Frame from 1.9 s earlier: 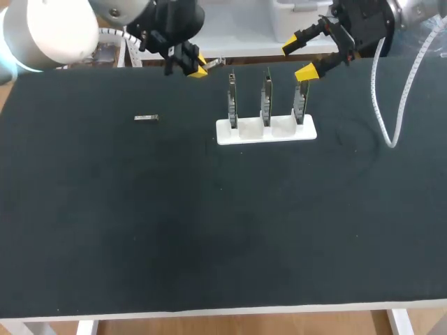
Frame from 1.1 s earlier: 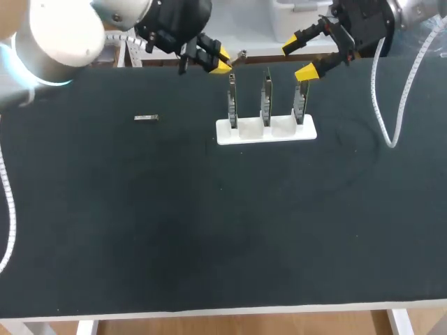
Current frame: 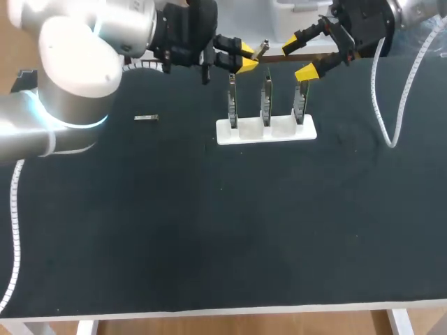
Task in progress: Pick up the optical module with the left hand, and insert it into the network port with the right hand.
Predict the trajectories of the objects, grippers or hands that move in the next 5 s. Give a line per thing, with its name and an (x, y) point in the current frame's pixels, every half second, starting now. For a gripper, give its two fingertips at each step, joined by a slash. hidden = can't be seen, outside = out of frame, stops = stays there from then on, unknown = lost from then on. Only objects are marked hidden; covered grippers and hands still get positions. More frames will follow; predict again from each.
silver optical module: (261, 50) (265, 52) (269, 54) (272, 54) (276, 51) (280, 47) (293, 53) (291, 57) (290, 57) (296, 51) (296, 52)
robot's left gripper: (254, 57)/(254, 63) (265, 63)/(266, 68) (265, 62)/(266, 67) (272, 72)/(272, 78) (264, 65)/(264, 71) (276, 57)/(276, 62) (291, 61)/(291, 66) (285, 68)/(285, 73) (285, 65)/(286, 70) (291, 60)/(291, 65) (291, 61)/(292, 66)

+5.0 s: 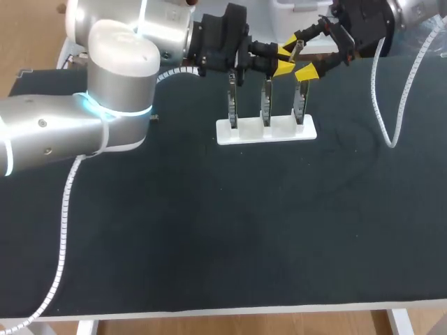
silver optical module: (296, 52) (293, 54) (291, 57) (289, 59) stops
robot's left gripper: (291, 61)/(292, 66) (288, 63)/(288, 68) (286, 66)/(286, 71) stops
robot's right gripper: (296, 75)/(283, 52) (296, 75)/(283, 52) (296, 75)/(283, 52) (296, 75)/(283, 52) (296, 75)/(283, 52) (296, 75)/(283, 52) (297, 73)/(284, 49) (290, 69)/(275, 42) (285, 68)/(271, 41) stops

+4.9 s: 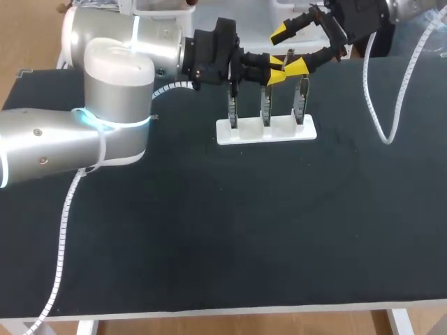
robot's left gripper: (285, 69)/(285, 74) (285, 69)/(285, 74) (285, 69)/(285, 74) (285, 69)/(285, 74) (285, 69)/(285, 74) (285, 69)/(285, 74) (285, 69)/(285, 74) (285, 69)/(285, 74) (284, 69)/(284, 74) (284, 69)/(284, 74) (284, 60)/(285, 83)
robot's right gripper: (285, 70)/(272, 42) (285, 70)/(272, 42) (285, 69)/(272, 41) (289, 70)/(275, 41) (289, 70)/(275, 42) (288, 70)/(273, 41) (289, 73)/(273, 45) (288, 71)/(272, 44) (283, 63)/(276, 52) (281, 59)/(279, 55) (281, 59)/(278, 55)

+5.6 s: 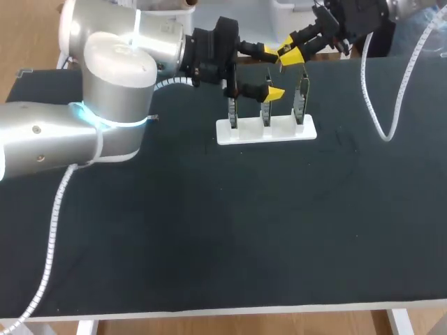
robot's left gripper: (277, 59)/(281, 92) (272, 57)/(275, 89) (267, 52)/(270, 86) (266, 55)/(270, 88) (259, 50)/(263, 82) (258, 51)/(262, 83) (258, 51)/(262, 83) (258, 51)/(262, 83) (255, 51)/(259, 82) (253, 49)/(256, 80) (251, 51)/(254, 81)

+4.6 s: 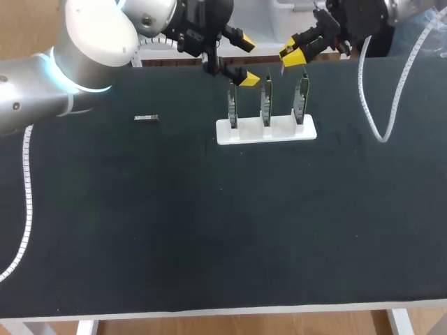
silver optical module: (286, 60) (277, 62) (276, 64) (277, 65) (277, 65) (275, 66) (273, 67) (273, 67) (271, 63) stops
robot's right gripper: (283, 60)/(281, 56) (275, 63)/(272, 59) (273, 64)/(271, 60) (274, 66)/(271, 62) (273, 67)/(271, 63) (272, 68)/(270, 65) (270, 67)/(268, 64) (271, 68)/(269, 65) (268, 63)/(266, 59) stops

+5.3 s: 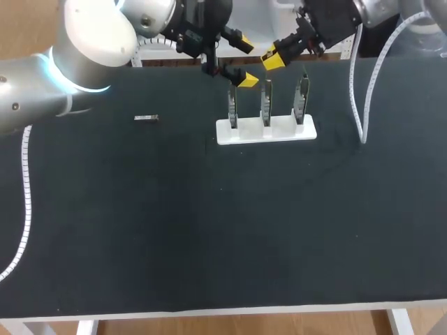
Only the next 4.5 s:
silver optical module: (268, 64) (268, 66) (267, 67) (267, 69) (268, 73) stops
robot's right gripper: (264, 64)/(263, 61) (264, 65)/(263, 62) (264, 67)/(263, 64) (263, 70)/(261, 67) (263, 73)/(261, 69) (265, 82)/(258, 65) (266, 83)/(258, 64) (269, 78)/(260, 58) (273, 69)/(262, 47) (273, 64)/(263, 46)

